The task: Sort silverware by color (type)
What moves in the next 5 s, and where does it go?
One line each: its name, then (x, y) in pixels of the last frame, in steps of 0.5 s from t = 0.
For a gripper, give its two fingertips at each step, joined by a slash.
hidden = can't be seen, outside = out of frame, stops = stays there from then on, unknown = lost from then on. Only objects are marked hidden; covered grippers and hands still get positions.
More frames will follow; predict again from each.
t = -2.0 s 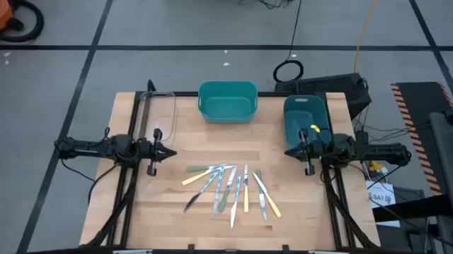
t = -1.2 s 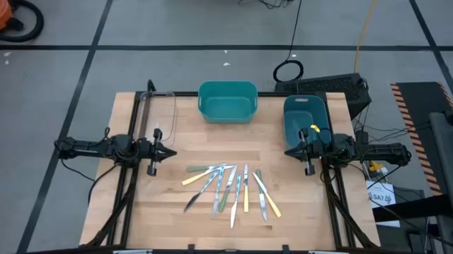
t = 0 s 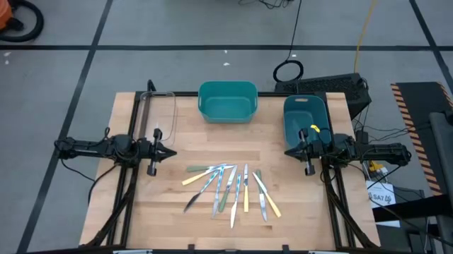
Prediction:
robot's right gripper: (284, 154)/(284, 154) (284, 154)/(284, 154) (284, 154)/(284, 154) (284, 154)/(284, 154) (292, 147)/(292, 147) (284, 145)/(284, 145) (275, 166)/(275, 166) (271, 187)/(272, 186) (270, 198)/(273, 193) (268, 202)/(271, 193) (267, 201)/(271, 194)

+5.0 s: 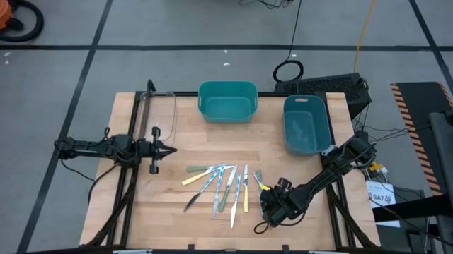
yellow-handled knife: (267, 195) (265, 195) (267, 189) (259, 175) (250, 164) (246, 155) (245, 152) (239, 154) (236, 156) stops
robot's left gripper: (177, 150)/(177, 151) (177, 150)/(177, 151) (176, 146)/(177, 147) (173, 136)/(173, 137) (172, 135)/(173, 136) (174, 135)/(175, 138) (183, 138)/(184, 145) (207, 151)/(208, 165) (232, 155)/(233, 170) (240, 157)/(241, 173) (241, 160)/(241, 168)
robot's right gripper: (267, 201)/(271, 194) (269, 198)/(270, 196) (266, 192)/(267, 190) (260, 176)/(261, 173) (249, 168)/(249, 166) (244, 152)/(245, 149) (242, 153)/(242, 150) (236, 154)/(236, 151) (235, 158)/(235, 155) stops

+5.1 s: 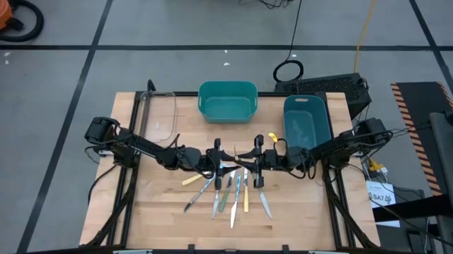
yellow-handled knife: (236, 157) (233, 156) (230, 155) (226, 154) (221, 152) (216, 151) (211, 149) (208, 145) (208, 137) (209, 123) (210, 107)
robot's left gripper: (241, 161)/(241, 167) (240, 161)/(240, 165) (233, 157)/(234, 162) (226, 154)/(227, 158) (223, 153)/(224, 157) (216, 150)/(216, 155) (212, 148)/(213, 152) (209, 144)/(210, 148) (207, 138)/(209, 142) (206, 116)/(208, 121) (202, 107)/(202, 112)
robot's right gripper: (235, 158)/(235, 156) (234, 157)/(235, 152) (235, 154)/(237, 147) (244, 153)/(246, 145) (247, 154)/(248, 146) (247, 155)/(249, 147) (247, 155)/(249, 148) (247, 155)/(249, 148) (247, 155)/(249, 148) (248, 156)/(250, 149) (249, 159)/(251, 151)

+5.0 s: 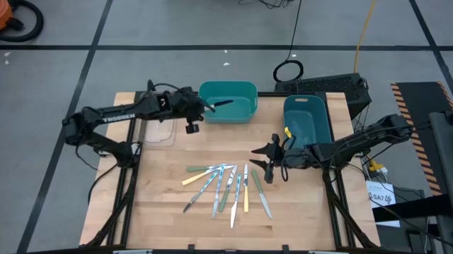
yellow-handled knife: (210, 107) (213, 109) (217, 109) (226, 98) (231, 101) stops
robot's left gripper: (202, 107)/(202, 112) (203, 109)/(203, 113) (206, 105)/(206, 109) (214, 95)/(214, 99) (214, 100)/(214, 104) (220, 96)/(220, 102) (223, 98)/(224, 105) (218, 144)/(216, 151) (212, 162)/(211, 170) (212, 171)/(212, 179) (201, 178)/(202, 186)
robot's right gripper: (249, 159)/(251, 151) (249, 158)/(251, 151) (249, 158)/(251, 151) (249, 158)/(251, 151) (252, 160)/(254, 152) (252, 164)/(253, 156) (253, 169)/(254, 162) (255, 173)/(256, 166) (259, 174)/(260, 167) (261, 182)/(262, 175) (263, 189)/(263, 182)

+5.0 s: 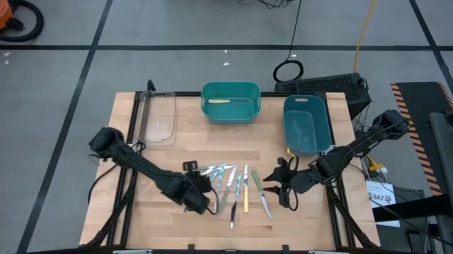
yellow-handled knife: (203, 174) (203, 174) (203, 174) (203, 174) (204, 174) (206, 177) (213, 170) (219, 155) (222, 141) (222, 135) (222, 134)
robot's left gripper: (201, 178)/(202, 186) (192, 177)/(194, 184) (189, 178)/(191, 185) (188, 177)/(190, 184) (187, 178)/(188, 181) (189, 180)/(190, 184) (197, 172)/(197, 177) (203, 155)/(204, 159) (202, 138)/(203, 142) (204, 134)/(205, 138) (205, 138)/(206, 142)
robot's right gripper: (263, 189)/(263, 182) (261, 193)/(261, 186) (261, 195)/(261, 187) (260, 195)/(260, 187) (260, 195)/(260, 187) (258, 188)/(257, 180) (255, 180)/(255, 172) (258, 183)/(258, 175) (262, 185)/(262, 178) (258, 175)/(259, 168) (254, 168)/(255, 160)

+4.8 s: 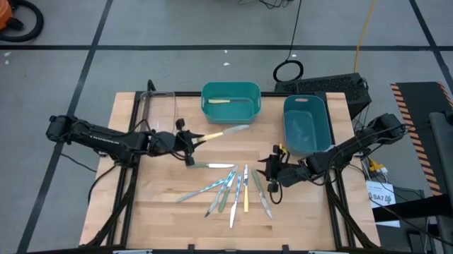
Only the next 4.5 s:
yellow-handled knife: (222, 133) (222, 136) (224, 119) (225, 102) (226, 99) (229, 102) stops
robot's left gripper: (205, 136)/(206, 140) (205, 138)/(206, 142) (204, 121)/(205, 125) (206, 101)/(207, 105) (217, 98)/(217, 101) (220, 100)/(221, 103) (217, 99)/(218, 105) (217, 108)/(217, 116) (210, 146)/(209, 154) (210, 171)/(208, 181)
robot's right gripper: (256, 169)/(257, 161) (254, 168)/(255, 160) (255, 168)/(256, 160) (256, 168)/(257, 160) (261, 171)/(262, 163) (266, 175)/(266, 167) (266, 175)/(267, 168) (265, 175)/(266, 167) (259, 174)/(260, 166) (255, 179)/(255, 171)

